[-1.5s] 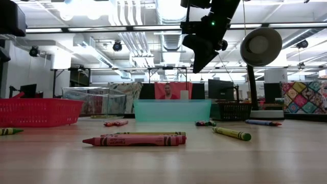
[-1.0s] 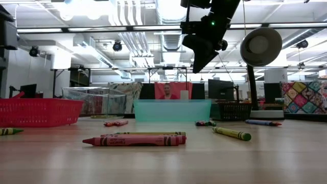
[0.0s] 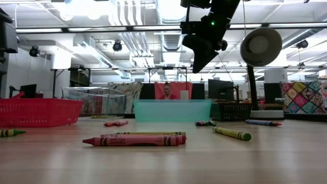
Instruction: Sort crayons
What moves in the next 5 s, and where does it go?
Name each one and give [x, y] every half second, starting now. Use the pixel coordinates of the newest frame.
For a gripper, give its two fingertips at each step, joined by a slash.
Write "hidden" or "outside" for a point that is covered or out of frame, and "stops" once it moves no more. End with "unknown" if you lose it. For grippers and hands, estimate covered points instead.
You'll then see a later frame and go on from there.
yellow crayon with green tip: [9, 133] [27, 106] [46, 78] [63, 59] [76, 75] [89, 91] [94, 103] [96, 114] [94, 117] stops
robot's left gripper: outside outside [33, 66]/[33, 66] [74, 57]/[74, 57] [87, 67]/[87, 67] [99, 88]/[99, 88] [99, 103]/[99, 103] [100, 109]/[100, 110] [103, 101]/[104, 102] [120, 73]/[120, 72] [129, 56]/[129, 55]
robot's right gripper: [195, 72]/[196, 72] [195, 72]/[196, 72] [195, 72]/[196, 72] [195, 73]/[197, 73] [196, 75]/[197, 75] [195, 76]/[196, 75] [193, 75]/[194, 75] [192, 76]/[193, 75] [191, 75]/[193, 75] [190, 76]/[191, 75] [186, 77]/[188, 78]

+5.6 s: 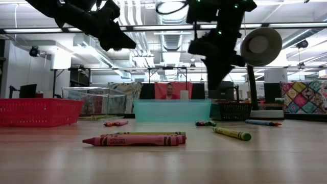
robot's left gripper: [135, 47]/[135, 46] [139, 47]/[139, 46] [145, 48]/[145, 47] stops
robot's right gripper: [211, 89]/[213, 89] [256, 101]/[258, 101] outside outside outside outside outside outside outside outside outside

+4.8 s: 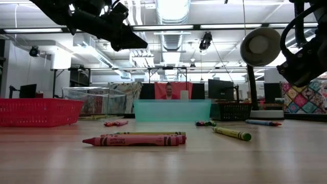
dark crayon: hidden hidden hidden [207, 76] [215, 96] hidden hidden hidden hidden hidden hidden
robot's left gripper: [146, 46]/[146, 45] [146, 46]/[146, 45] [146, 46]/[146, 45] [146, 45]/[147, 44] [146, 45]/[147, 44] [146, 46]/[146, 46] [145, 49]/[145, 48] [137, 57]/[137, 55] [98, 66]/[99, 64] [51, 69]/[53, 66] [6, 85]/[9, 82]
robot's right gripper: outside outside [221, 80]/[221, 80] [204, 73]/[204, 73] [216, 98]/[216, 98] [216, 101]/[217, 101] [211, 98]/[214, 98] [197, 87]/[199, 87] [188, 79]/[190, 78] stops

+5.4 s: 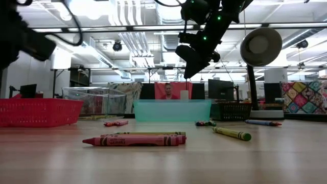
yellow crayon with green tip: hidden hidden [1, 131] [2, 113] [19, 83] [67, 64] [98, 67] [107, 80] [114, 92] [112, 99] [107, 104]
robot's left gripper: outside outside outside outside [12, 82]/[12, 81] [85, 60]/[85, 60] [106, 67]/[106, 67] [112, 80]/[113, 80] [112, 93]/[112, 93] [109, 97]/[109, 97] [106, 101]/[106, 101]

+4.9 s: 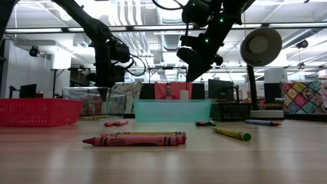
yellow crayon with green tip: [107, 102] [104, 113] [102, 117] stops
robot's left gripper: [105, 101]/[105, 101] [105, 101]/[105, 101] [104, 99]/[106, 99] [109, 76]/[111, 76] [91, 60]/[91, 59] [17, 55]/[16, 52] outside outside outside outside outside

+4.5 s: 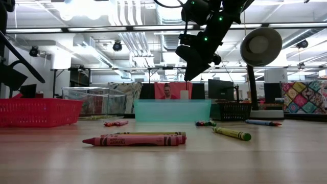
red crayon: hidden hidden [9, 71] [41, 80] hidden hidden hidden hidden hidden hidden hidden
robot's left gripper: outside outside [21, 64]/[20, 64] [55, 81]/[55, 81] [51, 104]/[51, 104] [60, 107]/[60, 107] [62, 108]/[59, 108] [82, 92]/[80, 93] [123, 40]/[123, 39] [131, 25]/[130, 25] [136, 31]/[136, 31]
robot's right gripper: [186, 80]/[188, 80] [186, 80]/[188, 80] [186, 80]/[188, 80] [186, 80]/[188, 80] [186, 80]/[188, 80] [186, 80]/[188, 80] [186, 80]/[188, 80] [184, 81]/[187, 81] [183, 81]/[185, 82] [227, 94]/[230, 95] [251, 105]/[253, 105]

